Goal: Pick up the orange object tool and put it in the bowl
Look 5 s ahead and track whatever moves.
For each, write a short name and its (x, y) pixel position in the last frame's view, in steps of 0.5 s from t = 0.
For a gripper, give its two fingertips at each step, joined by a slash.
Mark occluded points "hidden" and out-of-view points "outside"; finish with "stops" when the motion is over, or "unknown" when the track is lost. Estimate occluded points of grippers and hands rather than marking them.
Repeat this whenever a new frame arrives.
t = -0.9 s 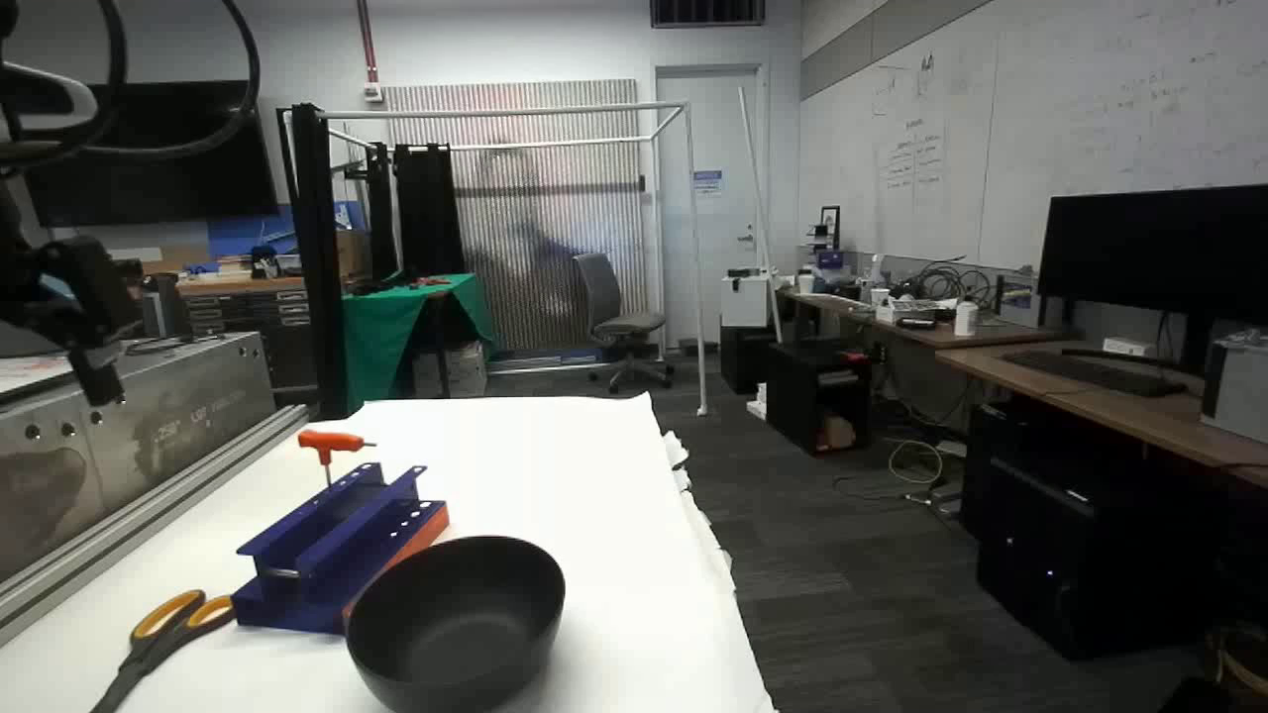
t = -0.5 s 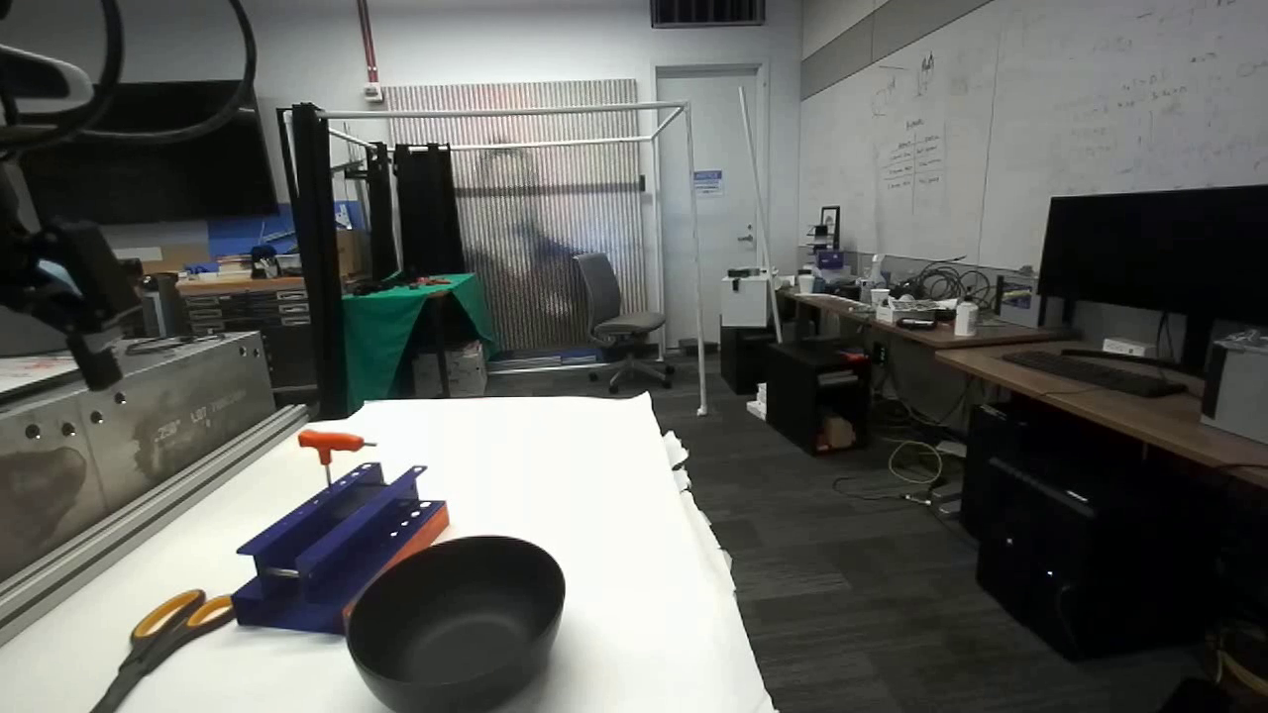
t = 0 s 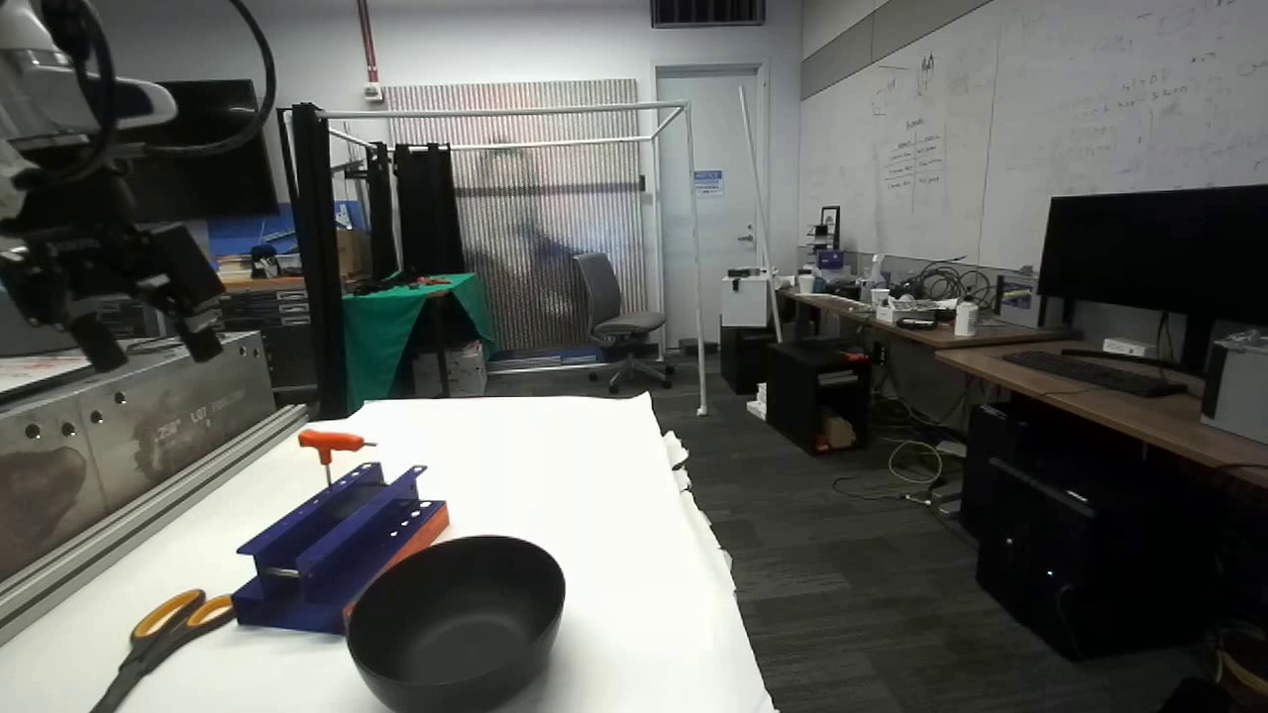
orange T-handle hex key: (331, 475) (331, 475) (331, 475) (331, 475) (327, 465) (317, 352) (348, 335) (427, 431) (472, 514) (538, 571) (527, 581)
gripper: (211, 355)/(122, 364) (321, 383)/(281, 383) (331, 434)/(314, 426) (336, 458)/(328, 449) (328, 457)/(326, 453) (317, 336)/(313, 334) (344, 310)/(343, 316) (442, 429)/(438, 433) (477, 511)/(473, 513) (490, 520)/(478, 526) (461, 463)/(442, 454)

